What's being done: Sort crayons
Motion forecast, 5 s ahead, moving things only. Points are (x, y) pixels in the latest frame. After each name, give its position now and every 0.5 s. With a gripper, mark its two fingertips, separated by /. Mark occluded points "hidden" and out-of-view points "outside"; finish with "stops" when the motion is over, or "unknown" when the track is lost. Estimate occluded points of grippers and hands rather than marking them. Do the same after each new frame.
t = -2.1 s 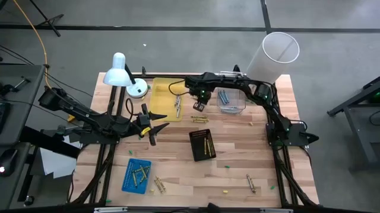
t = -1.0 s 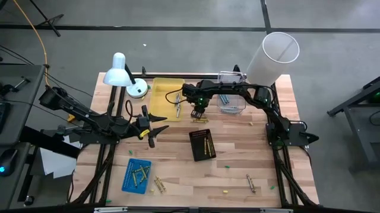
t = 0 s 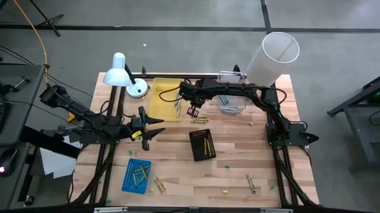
robot's right gripper: (196, 104)/(196, 104) (193, 106)/(193, 106) (204, 118)/(204, 118) (202, 143)/(202, 143) (202, 150)/(202, 150) (201, 151)/(201, 151) (201, 151)/(201, 151) (200, 152)/(202, 150) (200, 154)/(203, 151) (206, 144)/(207, 140) (208, 146)/(210, 141)

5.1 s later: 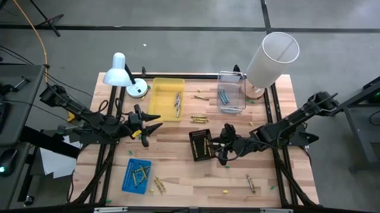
robot's right gripper: (208, 146)/(210, 141) (210, 145)/(211, 141) (210, 146)/(212, 141) (210, 146)/(212, 141) (211, 150)/(212, 146) (237, 181)/(240, 178) (247, 187)/(251, 186) (246, 184)/(251, 183) (246, 183)/(251, 182) (246, 182)/(251, 180) (246, 177)/(247, 176)

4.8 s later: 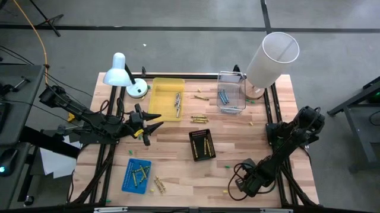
silver anchor bolt: hidden hidden hidden hidden (201, 135) (201, 135) (193, 121) (172, 102) (169, 106) (166, 109) (164, 112)
robot's right gripper: (248, 178)/(248, 178) (235, 172)/(235, 172) (210, 154)/(210, 154) (197, 136)/(197, 136) (200, 135)/(200, 135) (200, 134)/(200, 134) (192, 122)/(192, 121) (171, 104)/(171, 104) (169, 106)/(171, 105) (172, 109)/(176, 102) (193, 122)/(196, 115)

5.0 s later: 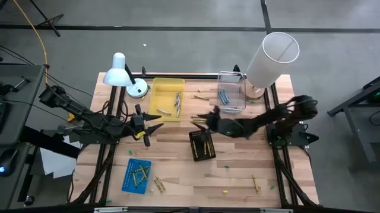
short brass anchor bolt: (201, 98) (201, 98) (201, 98) hidden (201, 98) (201, 98) (201, 98) hidden (195, 112) (200, 119) (200, 125)
robot's left gripper: (162, 117)/(164, 123) (164, 112)/(167, 118) (170, 113)/(172, 119) (170, 114)/(172, 120) (170, 115)/(172, 122) (170, 116)/(172, 122) (170, 116)/(172, 122) (167, 115)/(169, 121) (159, 117)/(160, 123) (163, 114)/(166, 121) (167, 117)/(168, 124)
robot's right gripper: (193, 122)/(196, 115) (202, 127)/(205, 119) (204, 116)/(208, 110) (199, 92)/(203, 88) (198, 98)/(201, 94) (200, 100)/(204, 96) (204, 103)/(206, 101) (203, 101)/(203, 100) (193, 105)/(193, 105) (201, 122)/(201, 122) (201, 125)/(201, 125)

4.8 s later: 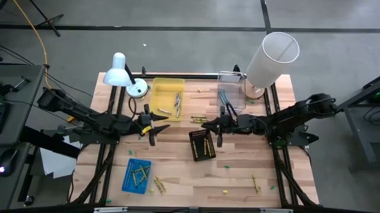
short brass anchor bolt: (203, 123) (196, 129) (165, 152) (146, 166) (142, 168) (142, 169) stops
robot's left gripper: (169, 118)/(170, 125) (164, 114)/(165, 121) (163, 113)/(165, 119) (163, 113)/(165, 119) (163, 113)/(165, 119) (163, 113)/(165, 119) (164, 114)/(165, 120) (164, 114)/(165, 120) (164, 114)/(166, 120) (166, 116)/(167, 122) (167, 117)/(168, 123)
robot's right gripper: (201, 125)/(201, 125) (199, 128)/(199, 128) (163, 152)/(163, 152) (145, 170)/(145, 170) (142, 164)/(142, 163) (143, 169)/(143, 167) (156, 163)/(154, 156) (191, 142)/(192, 136) (211, 131)/(213, 124) (218, 138)/(219, 132) (261, 175)/(267, 172)

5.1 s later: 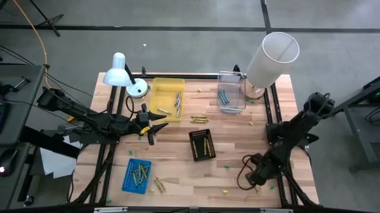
brass anchor bolt: (255, 184) hidden hidden hidden (222, 176) (206, 151) (202, 143) (202, 145) (203, 147) stops
robot's right gripper: (259, 181)/(265, 178) (255, 185)/(261, 182) (255, 184)/(259, 182) (256, 181)/(256, 181) (227, 177)/(227, 177) (204, 147)/(204, 147) (201, 142)/(201, 142) (204, 148)/(204, 147) (197, 149)/(199, 144) (195, 114)/(196, 107) (195, 119)/(196, 113)

